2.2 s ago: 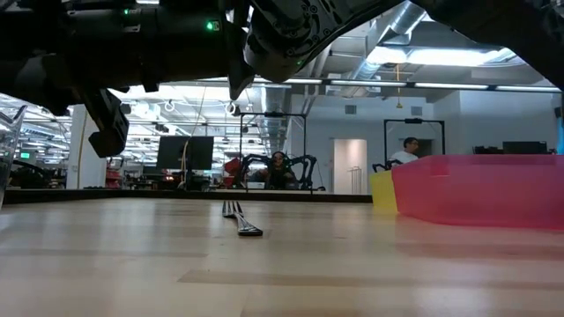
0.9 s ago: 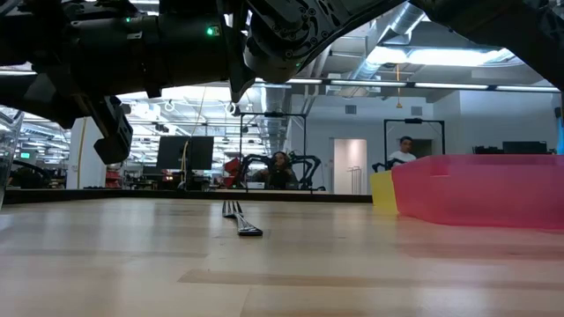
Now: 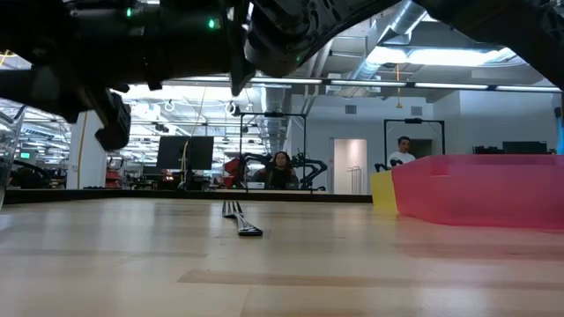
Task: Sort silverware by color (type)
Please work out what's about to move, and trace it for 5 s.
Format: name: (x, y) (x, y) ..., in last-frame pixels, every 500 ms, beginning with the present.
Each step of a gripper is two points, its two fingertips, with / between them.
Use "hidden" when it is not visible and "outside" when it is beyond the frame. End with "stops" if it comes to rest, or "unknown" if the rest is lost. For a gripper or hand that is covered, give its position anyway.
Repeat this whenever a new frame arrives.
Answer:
silver metal fork: (241, 218) (241, 218) (241, 218) (241, 218) (241, 218) (241, 218) (241, 218) (243, 218) (258, 214) (254, 182) (231, 139)
robot's right gripper: outside (94, 48)/(113, 59) (305, 44)/(312, 45) (369, 40)/(378, 44) (255, 129)/(270, 130) (220, 200)/(254, 197) (226, 204)/(266, 204) (222, 233)/(257, 235) (244, 242)/(246, 242) (234, 180)/(236, 180) (190, 139)/(192, 140)

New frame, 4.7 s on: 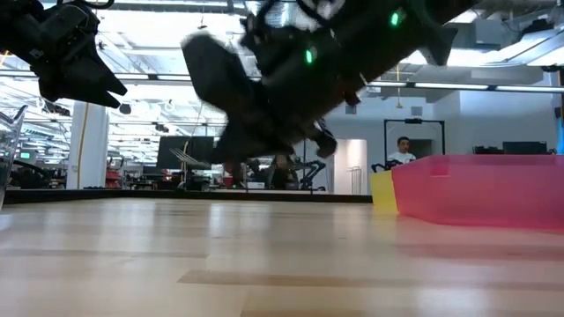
silver metal fork: (234, 163) (229, 122) (323, 48) (390, 57) (450, 87) (486, 106) hidden hidden hidden hidden hidden
robot's left gripper: (120, 104)/(126, 94) (120, 104)/(126, 94) (119, 104)/(126, 94) (120, 104)/(127, 94) (119, 105)/(126, 94) (113, 125)/(122, 116) (113, 125)/(121, 117) (113, 125)/(121, 116) (113, 125)/(122, 116) (119, 104)/(127, 93) (132, 36)/(139, 15)
robot's right gripper: (214, 162)/(216, 163) (206, 126)/(208, 127) (286, 51)/(288, 52) (380, 16)/(381, 17) (427, 67)/(427, 68) (451, 113)/(452, 114) (460, 147)/(460, 148) (477, 178)/(477, 179) (487, 201)/(488, 203) (463, 144)/(461, 152) outside

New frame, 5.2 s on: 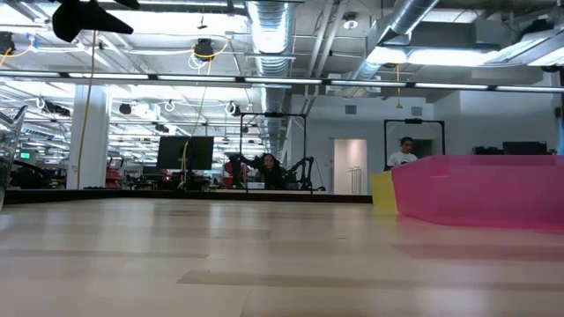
robot's left gripper: (132, 31)/(138, 9) (126, 10)/outside (116, 24)/outside (127, 55)/(118, 28) (133, 76)/(123, 55) (145, 83)/(139, 69) (151, 82)/(149, 69) (154, 89)/(151, 76) stops
robot's right gripper: outside outside outside (473, 8)/(461, 30) (464, 42)/(453, 59) (458, 68)/(448, 82) (454, 75)/(444, 87) (448, 94)/(440, 105) (444, 98)/(437, 109) stops

